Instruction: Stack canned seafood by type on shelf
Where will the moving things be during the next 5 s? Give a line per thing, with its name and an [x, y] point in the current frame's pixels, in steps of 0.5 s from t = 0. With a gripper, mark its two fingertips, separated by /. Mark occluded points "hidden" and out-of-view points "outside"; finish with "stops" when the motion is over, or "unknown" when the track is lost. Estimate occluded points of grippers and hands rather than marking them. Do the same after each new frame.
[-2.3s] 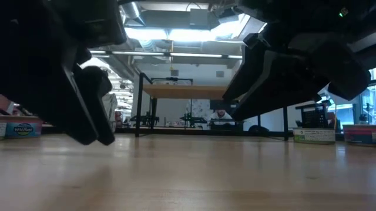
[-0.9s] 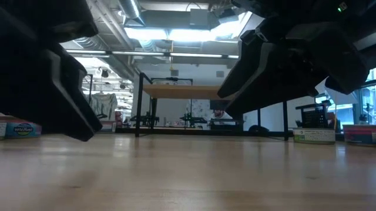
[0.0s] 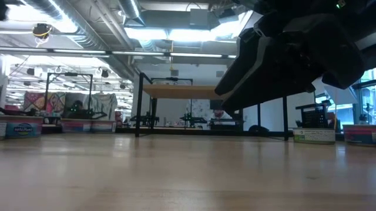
green Bumble Bee tuna can: hidden hidden hidden [1, 142] [77, 141] [141, 141] [159, 141] [166, 141] [166, 141] [165, 141] [161, 137]
robot's left gripper: outside outside outside outside [89, 134]/[72, 136] [176, 125]/[179, 122] [157, 103]/[151, 98] [153, 109]/[135, 99] [156, 100]/[141, 88] [160, 125]/[151, 123] [149, 130]/[140, 124]
robot's right gripper: [224, 108]/[217, 93] [221, 105]/[216, 91] [222, 106]/[215, 91] [223, 107]/[216, 91] [225, 109]/[216, 92] [240, 97]/[227, 82] [241, 91]/[225, 78] [241, 105]/[223, 88] [238, 97]/[218, 81] [241, 102]/[219, 86] [222, 92]/[204, 74]

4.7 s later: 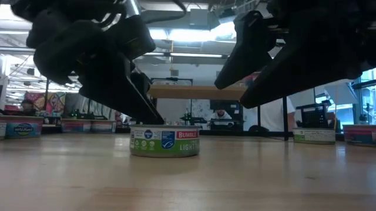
green Bumble Bee tuna can: [164, 141] [159, 135] [155, 131] [156, 131] [156, 131] [156, 130] [154, 127] [170, 101] [183, 52] [178, 55] [172, 58]
robot's left gripper: [158, 128]/[149, 126] [145, 131]/[136, 124] [146, 132]/[139, 125] [147, 132]/[140, 125] [147, 132]/[140, 125] [147, 132]/[140, 125] [147, 131]/[142, 123] [144, 102]/[138, 93] [132, 107]/[129, 103] [133, 106]/[132, 100] [138, 105]/[138, 102]
robot's right gripper: [241, 103]/[218, 86] [205, 92]/[192, 73] [188, 139]/[174, 108] [186, 143]/[173, 112] [182, 143]/[169, 110] [173, 150]/[161, 118] [169, 143]/[163, 127] [184, 105]/[180, 94] [191, 56]/[190, 48] [188, 51]/[188, 44] [183, 47]/[184, 42]

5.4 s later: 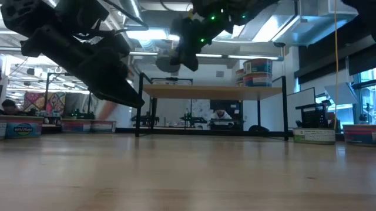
green Bumble Bee tuna can: [168, 61] [166, 70] [166, 73] [166, 72] [166, 73] stops
robot's left gripper: [140, 107]/[143, 105] [140, 108]/[143, 106] [140, 108]/[143, 106] [138, 110]/[140, 109] [138, 110]/[140, 109] [138, 110]/[141, 109] [138, 110]/[140, 109] [137, 110]/[139, 109] [132, 108]/[131, 103] [137, 97]/[135, 91] [95, 108]/[88, 107]
robot's right gripper: [174, 63]/[174, 58] [170, 74]/[170, 69] [171, 79]/[172, 71] [169, 77]/[170, 68] [170, 73]/[170, 65] [170, 75]/[171, 68] [171, 67]/[172, 61] [187, 75]/[183, 72] [201, 93]/[194, 88] [215, 119]/[207, 111] [187, 123]/[182, 115]

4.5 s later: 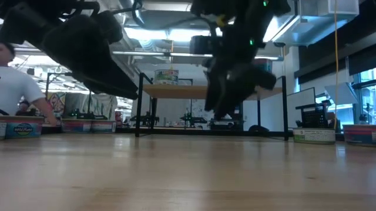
green Bumble Bee tuna can: [1, 130] [1, 130] [1, 130] [1, 129] [4, 129] [9, 131] [33, 135] [132, 137] [157, 137] [159, 137] [155, 136]
robot's left gripper: [137, 97]/[135, 91] [95, 108]/[88, 107] [7, 97]/[5, 103] outside [18, 129]/[10, 128] [1, 102]/outside [19, 129]/[17, 129] [130, 136]/[130, 136] [147, 111]/[147, 111] [146, 120]/[146, 120] [138, 128]/[138, 128]
robot's right gripper: [215, 119]/[207, 111] [187, 123]/[182, 115] [176, 115]/[172, 107] [176, 115]/[171, 107] [194, 130]/[187, 121] [191, 128]/[184, 119] [209, 137]/[199, 126] [236, 133]/[223, 124] [226, 125]/[215, 117] [203, 110]/[194, 104] [183, 109]/[175, 102]

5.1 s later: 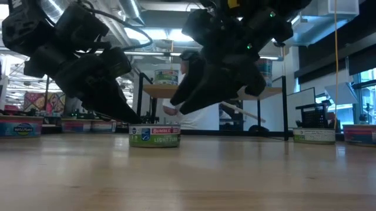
green Bumble Bee tuna can: [154, 135] [155, 135] [155, 134] [156, 133] [156, 133] [157, 131] [156, 123] [173, 107] [186, 104] [176, 92] [167, 80]
robot's left gripper: [138, 128]/[138, 128] [140, 128]/[140, 128] [142, 128]/[142, 128] [144, 127]/[144, 127] [144, 127]/[144, 127] [144, 127]/[144, 127] [144, 128]/[144, 128] [144, 118]/[144, 118] [162, 80]/[161, 80] [164, 79]/[159, 81] [164, 77]/[161, 78]
robot's right gripper: [181, 111]/[172, 102] [177, 118]/[167, 97] [172, 131]/[161, 105] [172, 143]/[161, 115] [173, 142]/[162, 115] [169, 148]/[155, 120] [164, 139]/[159, 124] [176, 119]/[173, 111] [192, 113]/[191, 107] [175, 97]/[176, 93] [169, 93]/[170, 89]

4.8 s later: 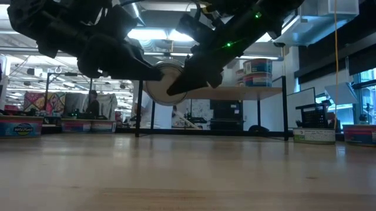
green Bumble Bee tuna can: [167, 83] [167, 71] [164, 54] [160, 72] [158, 73] [158, 76] [158, 79] stops
robot's left gripper: [164, 77]/[160, 78] [166, 67]/[165, 69] [161, 44]/[161, 50] [160, 68]/[160, 74] [158, 71]/[158, 78] [158, 73]/[158, 80] [159, 71]/[160, 82] [130, 64]/[127, 66] [7, 59]/outside outside [99, 159]/[91, 163]
robot's right gripper: [169, 92]/[171, 89] [212, 90]/[207, 84] [233, 117]/[227, 109] [232, 117]/[226, 110] [231, 116]/[226, 109] [231, 116]/[226, 109] [231, 116]/[226, 109] [231, 116]/[225, 109] [229, 115]/[224, 107] [246, 113]/[237, 110] outside

